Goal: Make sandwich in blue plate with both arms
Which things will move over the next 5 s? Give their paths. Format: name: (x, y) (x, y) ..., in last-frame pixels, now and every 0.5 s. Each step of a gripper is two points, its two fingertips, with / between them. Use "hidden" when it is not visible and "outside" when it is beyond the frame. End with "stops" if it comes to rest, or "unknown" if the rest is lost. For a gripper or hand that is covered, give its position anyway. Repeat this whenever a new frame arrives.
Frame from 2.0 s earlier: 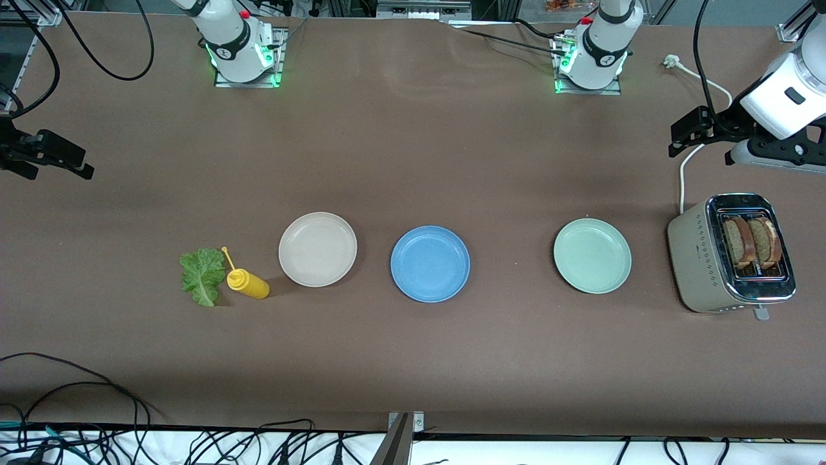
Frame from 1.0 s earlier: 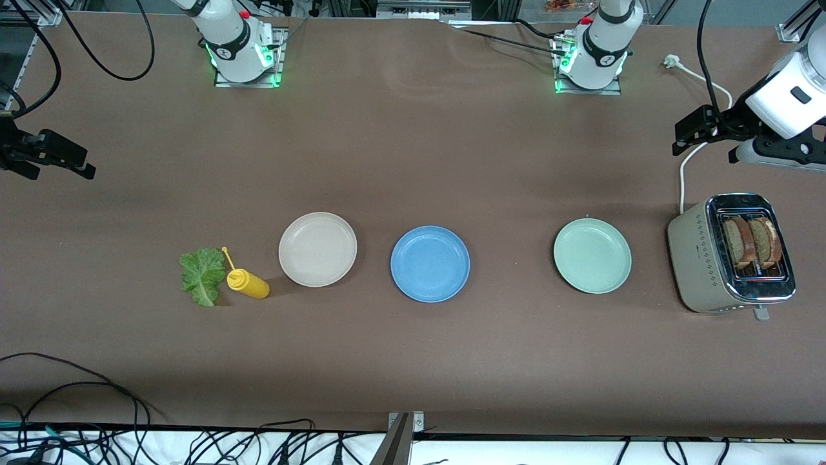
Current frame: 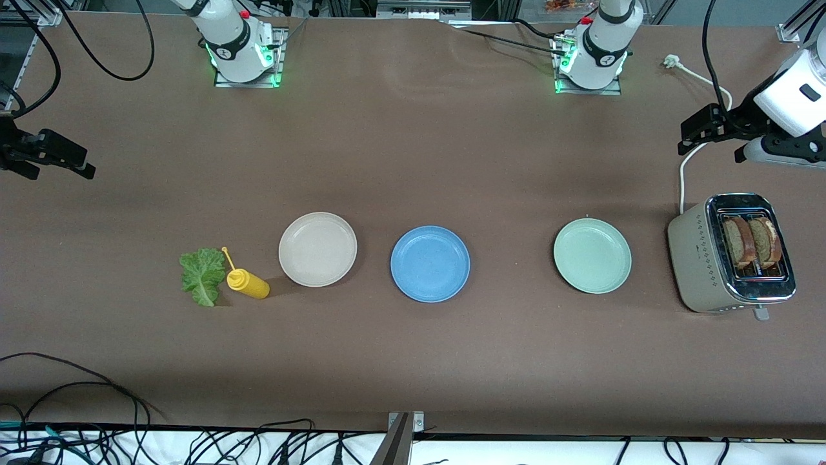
robot's right gripper: (38, 174)/(90, 174) (39, 174)/(91, 174) (40, 174)/(91, 174) (41, 175)/(92, 174) (42, 175)/(93, 175) (43, 176)/(94, 175) (43, 176)/(94, 176) (44, 176)/(95, 176) (44, 177)/(95, 176) (51, 179)/(102, 178) (54, 180)/(104, 179)

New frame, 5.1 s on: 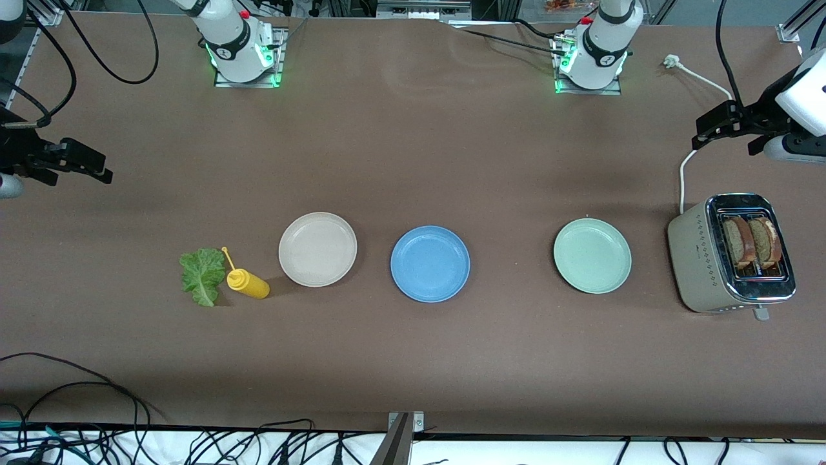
toast slice: (736, 243) (736, 243) (736, 243) (736, 243) (736, 243) (736, 243) (736, 243) (736, 242) (738, 241) (741, 239) (759, 223)
robot's left gripper: (696, 144)/(748, 149) (695, 144)/(747, 149) (696, 144)/(747, 149) (709, 145)/(761, 148) (729, 172)/(784, 171) (751, 192)/(806, 192) (751, 218)/(802, 220) (737, 239)/(782, 242) (732, 245)/(751, 246) (748, 240)/(754, 241) (781, 219)/(786, 219)
robot's right gripper: (57, 180)/(108, 179) (58, 180)/(109, 179) (57, 180)/(108, 179) (57, 181)/(108, 179) (56, 182)/(107, 181) (61, 185)/(111, 184) (65, 190)/(115, 190) stops

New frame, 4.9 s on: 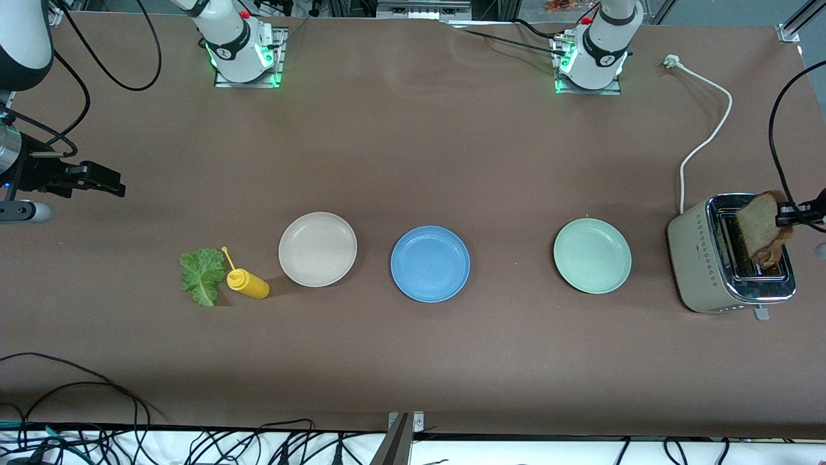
toast slice: (763, 225) (728, 215) (620, 210) (518, 213) (469, 227) (430, 244) (426, 250) (429, 254) stops
robot's left gripper: (778, 222)/(782, 222) (745, 210)/(750, 211) (637, 203)/(641, 205) (533, 207)/(535, 209) (459, 243)/(462, 244) (433, 250)/(435, 250) (440, 251)/(442, 253) (451, 259)/(460, 264) (491, 264)/(513, 279) (576, 271)/(608, 288) (640, 259)/(685, 278)
robot's right gripper: (71, 192)/(120, 192) (71, 192)/(120, 192) (74, 195)/(123, 194) (92, 205)/(138, 205) (112, 235)/(155, 235) (135, 275)/(175, 275) (162, 289)/(199, 289) (182, 291)/(216, 289) (190, 294)/(212, 291) (197, 296)/(209, 294) (192, 292)/(193, 292)

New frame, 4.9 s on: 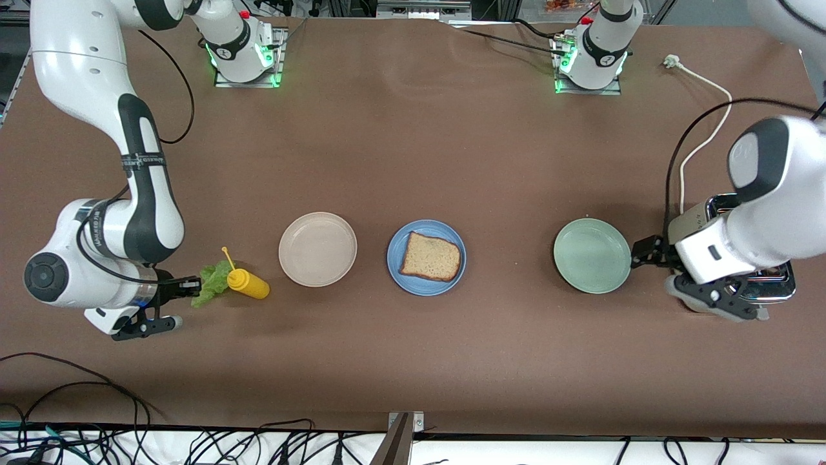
green lettuce leaf: (213, 282) (200, 274) (176, 254) (216, 241) (308, 223) (392, 232) (431, 243) (435, 252) (430, 256) stops
robot's left gripper: (633, 264)/(676, 283) (671, 221)/(724, 238) (671, 176)/(727, 192) (670, 163)/(725, 176) (676, 150)/(731, 162) (685, 147)/(740, 155) (684, 143)/(739, 152) (692, 143)/(748, 151) (697, 144)/(753, 151) (698, 142)/(752, 149) (693, 146)/(746, 153)
robot's right gripper: (194, 293)/(194, 293) (182, 287)/(183, 287) (150, 264)/(151, 264) (192, 248)/(193, 248) (290, 229)/(291, 229) (386, 233)/(387, 233) (420, 247)/(420, 247) (413, 259)/(419, 261) (382, 271)/(415, 274) (302, 309)/(341, 299) (252, 298)/(288, 275)

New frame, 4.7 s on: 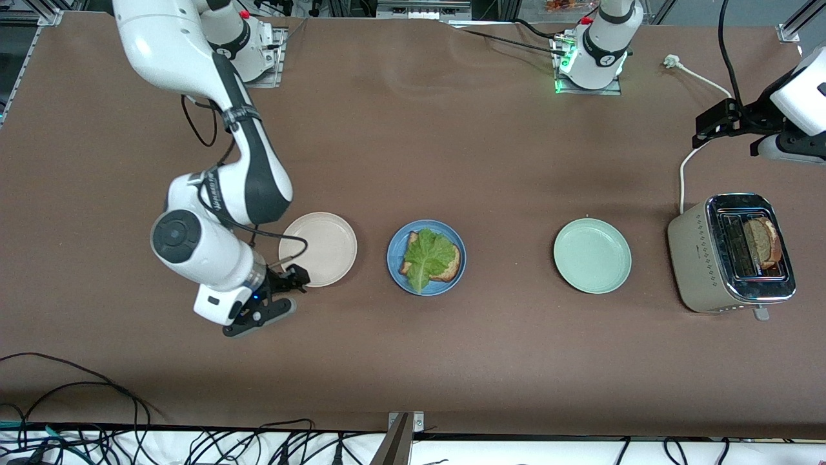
yellow mustard bottle: hidden (248, 283) (248, 283) (248, 283) (248, 283) (248, 283) (248, 283) (248, 283) (248, 287) (247, 296) (261, 296)
robot's right gripper: (264, 307)/(302, 291) (231, 300)/(262, 268) (184, 303)/(205, 265) (195, 294)/(206, 255) (193, 288)/(200, 251) (204, 289)/(211, 255) (234, 296)/(242, 263) (250, 304)/(259, 271) (261, 304)/(267, 283) (260, 309)/(264, 296) (265, 301)/(268, 292)

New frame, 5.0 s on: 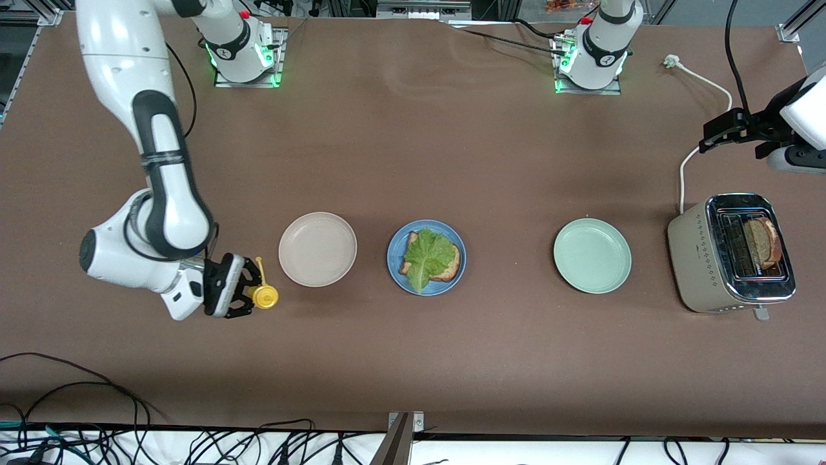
yellow mustard bottle: (262, 296) (304, 281) (331, 263) (342, 253) (354, 250) (365, 247) (363, 243) (360, 249) (365, 269) (313, 281) (262, 291)
robot's right gripper: (267, 301)/(270, 292) (283, 289)/(287, 280) (303, 268)/(307, 259) (326, 255)/(329, 247) (336, 255)/(339, 248) (341, 252)/(342, 245) (338, 247)/(339, 241) (339, 253)/(342, 245) (333, 268)/(338, 259) (294, 288)/(298, 278) (270, 292)/(272, 282)

